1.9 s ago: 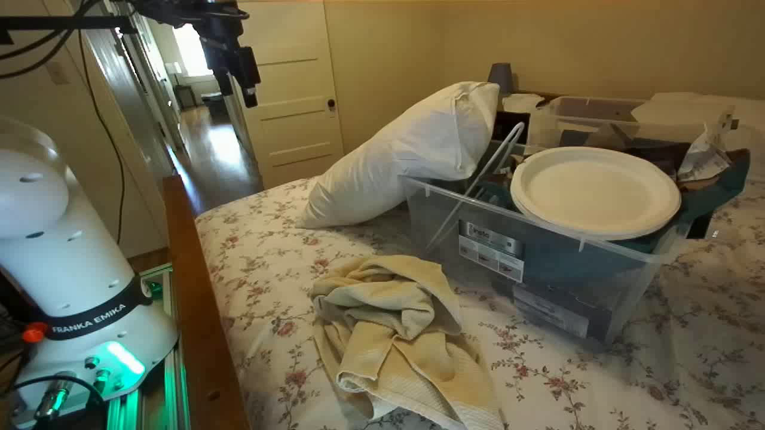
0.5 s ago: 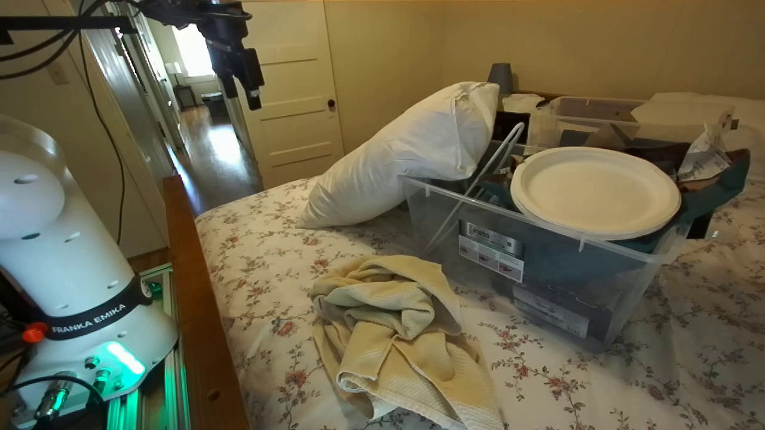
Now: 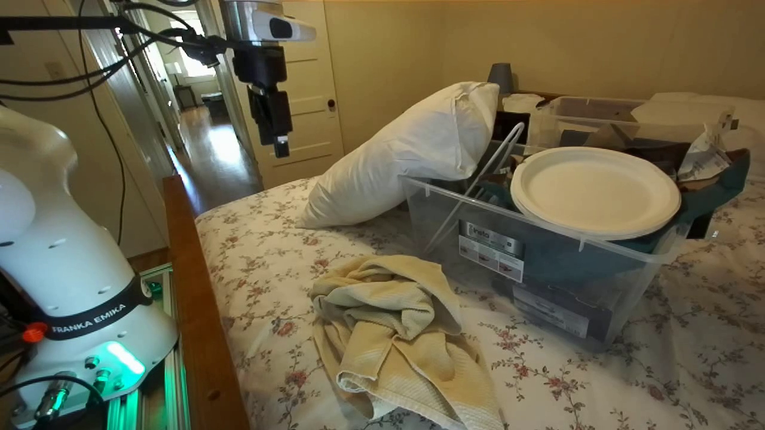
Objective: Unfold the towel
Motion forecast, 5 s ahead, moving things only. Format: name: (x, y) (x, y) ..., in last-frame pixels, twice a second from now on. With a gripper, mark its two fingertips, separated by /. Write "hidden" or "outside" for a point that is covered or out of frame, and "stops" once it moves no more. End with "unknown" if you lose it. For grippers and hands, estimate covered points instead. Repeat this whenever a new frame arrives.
beige towel: (398, 339) (398, 339) (398, 339) (398, 339) (398, 339) (398, 339) (398, 336) (397, 332) (395, 324) (379, 286) (371, 285)
gripper: (283, 155)/(269, 144) (322, 203)/(312, 185) (330, 215)/(320, 194) (347, 234)/(340, 208) (356, 281)/(354, 248) (375, 306)/(369, 277) (387, 309)/(383, 297) (386, 290)/(385, 287) (354, 203)/(352, 201) (322, 156)/(320, 154) (305, 155)/(299, 150)

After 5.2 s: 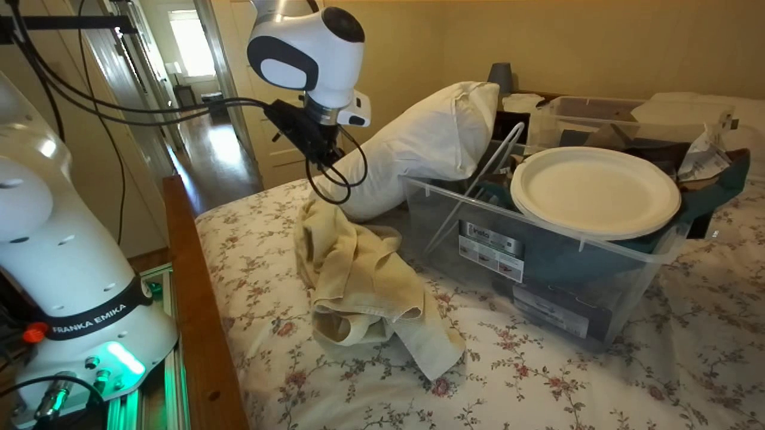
gripper: (319, 168)/(308, 158) (368, 216)/(345, 194) (390, 286)/(370, 259) (404, 324)/(393, 287) (420, 314)/(416, 288) (412, 333)/(412, 328) (422, 317)/(421, 314) (421, 328)/(420, 306) (423, 316)/(423, 272) (418, 304)/(419, 259) (410, 304)/(411, 272)

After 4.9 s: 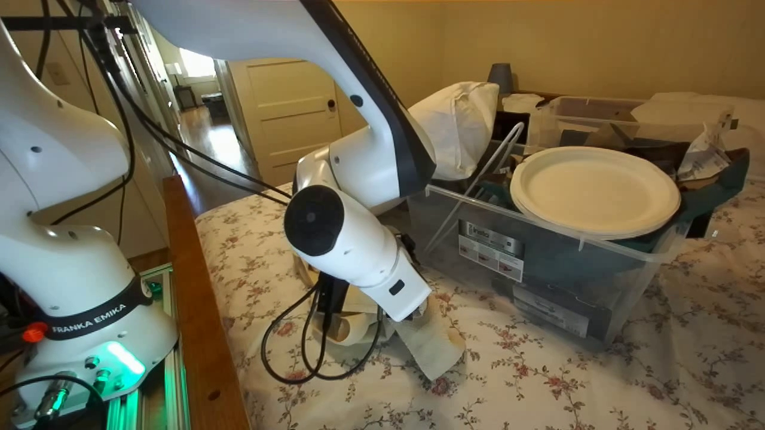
beige towel: (368, 288) (368, 288) (368, 287) (368, 285) (367, 281) (367, 277) (366, 276) (360, 268) (348, 257) (337, 247) (333, 244)
gripper: (411, 307)/(413, 268) (406, 292)/(406, 277) (391, 262)/(391, 260) (363, 242)/(363, 240) (390, 223)/(390, 222) (378, 194)/(378, 193) (361, 191)/(361, 190) (294, 147)/(293, 147) (267, 96)/(265, 95) (258, 73)/(256, 73) (257, 74)/(256, 74)

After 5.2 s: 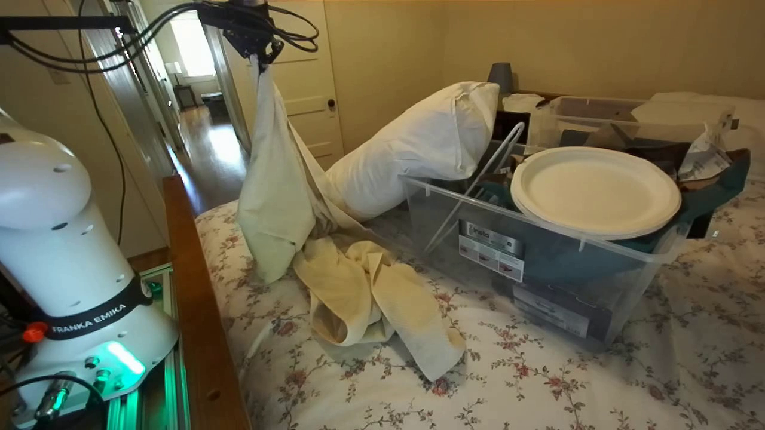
beige towel: (333, 244) (340, 249) (345, 253) (351, 270) stops
gripper: (263, 75)/(261, 75) (294, 88)/(293, 88) (305, 91)/(301, 91) (297, 86)/(278, 78) (282, 79)/(251, 60) (261, 107)/(231, 87) (261, 107)/(231, 87) (281, 118)/(253, 97) (315, 159)/(293, 133) (348, 212)/(332, 178) (358, 280)/(352, 238)

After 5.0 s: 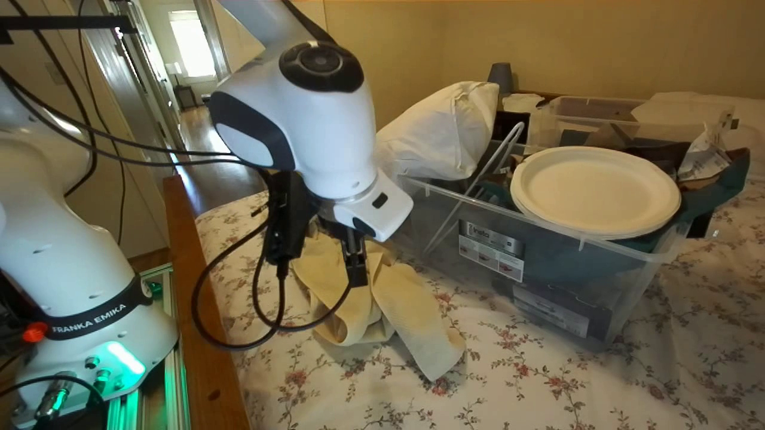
beige towel: (353, 274) (353, 274) (353, 274) (353, 274) (353, 274) (353, 274) (361, 275) (389, 275) (417, 276) (427, 291) (427, 309)
gripper: (358, 280)/(352, 238) (357, 302)/(354, 259) (360, 308)/(361, 263) (385, 343)/(402, 297) (409, 370)/(439, 331) (422, 388)/(442, 376) (438, 381)/(442, 380) (491, 365)/(494, 364) (588, 289)/(591, 286) (713, 200)/(720, 189) (625, 347)/(657, 307)

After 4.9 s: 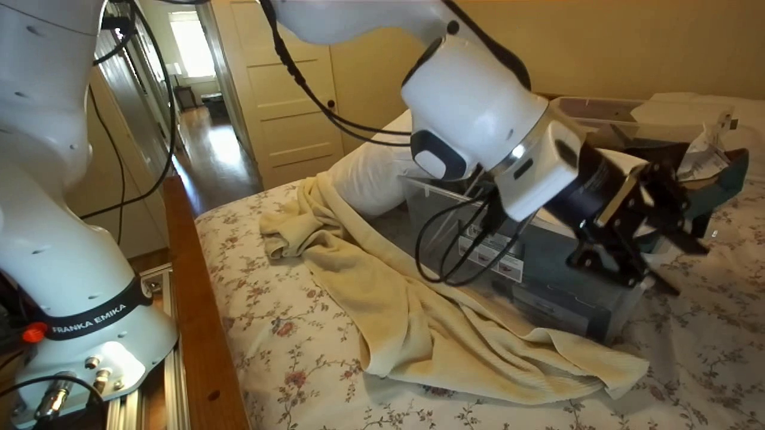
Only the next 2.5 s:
gripper: (671, 288)/(696, 252) outside/(544, 394) (456, 417)/(501, 368) (449, 343)/(483, 297) (399, 311)/(422, 270) (391, 309)/(406, 269)

